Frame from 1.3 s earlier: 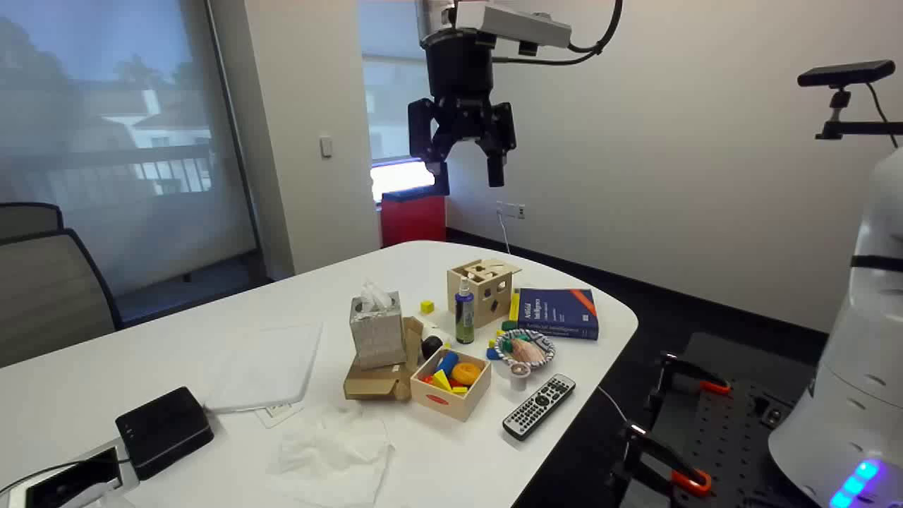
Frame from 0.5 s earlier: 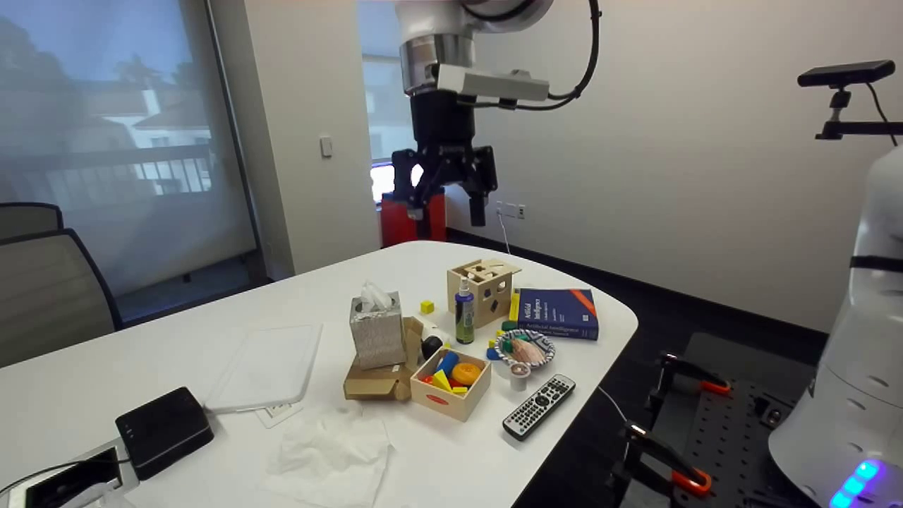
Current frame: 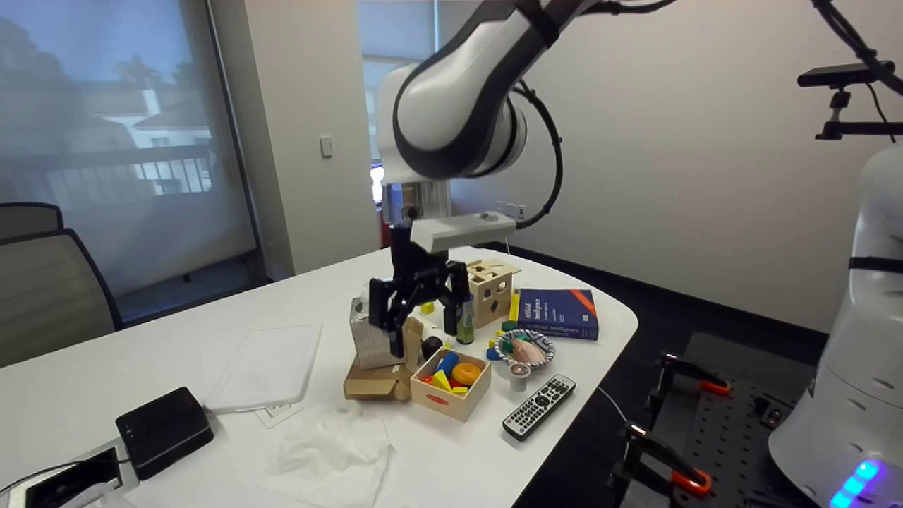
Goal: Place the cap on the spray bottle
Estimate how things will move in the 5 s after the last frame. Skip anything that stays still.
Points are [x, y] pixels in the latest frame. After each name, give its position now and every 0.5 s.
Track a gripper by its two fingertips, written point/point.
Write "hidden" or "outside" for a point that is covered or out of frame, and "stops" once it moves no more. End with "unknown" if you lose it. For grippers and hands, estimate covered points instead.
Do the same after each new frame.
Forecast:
clear plastic cap: hidden hidden hidden hidden hidden hidden hidden hidden hidden [425, 330] [438, 310]
gripper: [448, 332]/[399, 351] [445, 414]/[400, 439] [432, 476]/[385, 506] [426, 505]/outside outside [425, 505]/outside outside outside [403, 479]/[391, 486] [416, 376]/[404, 380] [443, 297]/[432, 299]

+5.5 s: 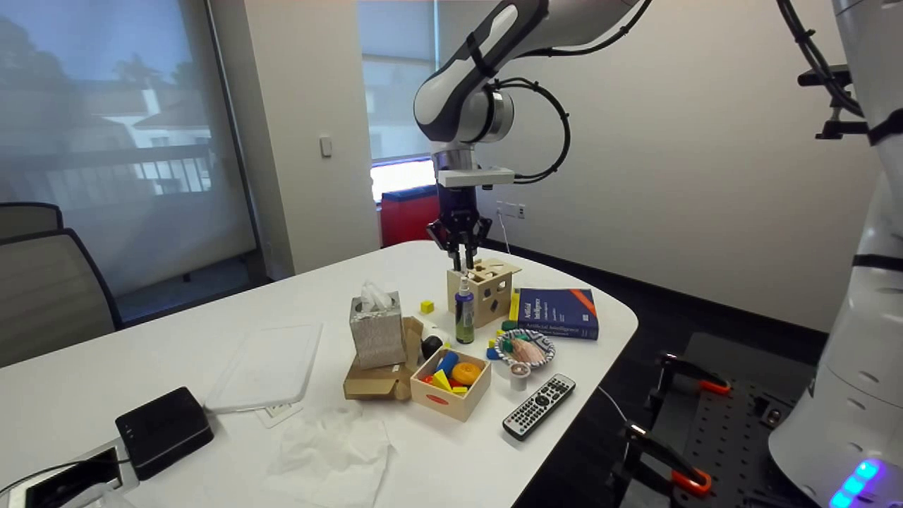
clear plastic cap: [464, 270] [475, 257] [477, 255] [469, 266] [464, 272] [464, 276] [464, 277] stops
gripper: [468, 269]/[458, 271] [488, 251]/[479, 252] [483, 256]/[474, 256] [472, 266]/[464, 266] [468, 272]/[460, 272] [468, 275]/[460, 275] [469, 276]/[461, 276] [470, 276]/[462, 276] [470, 277]/[462, 277] [471, 282]/[463, 283] [471, 285]/[463, 285]

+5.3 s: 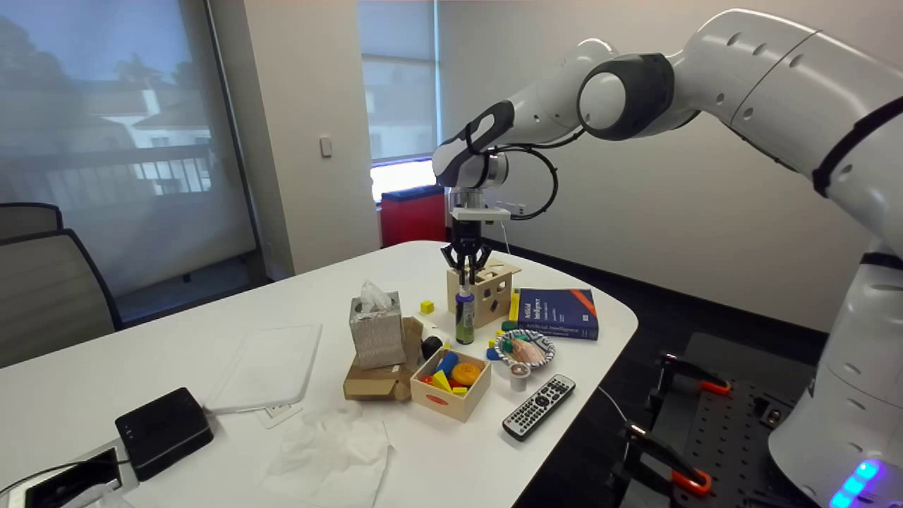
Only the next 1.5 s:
gripper: [471, 284]/[463, 285] [476, 279]/[453, 280] [468, 251]/[436, 251] [463, 231]/[427, 231]

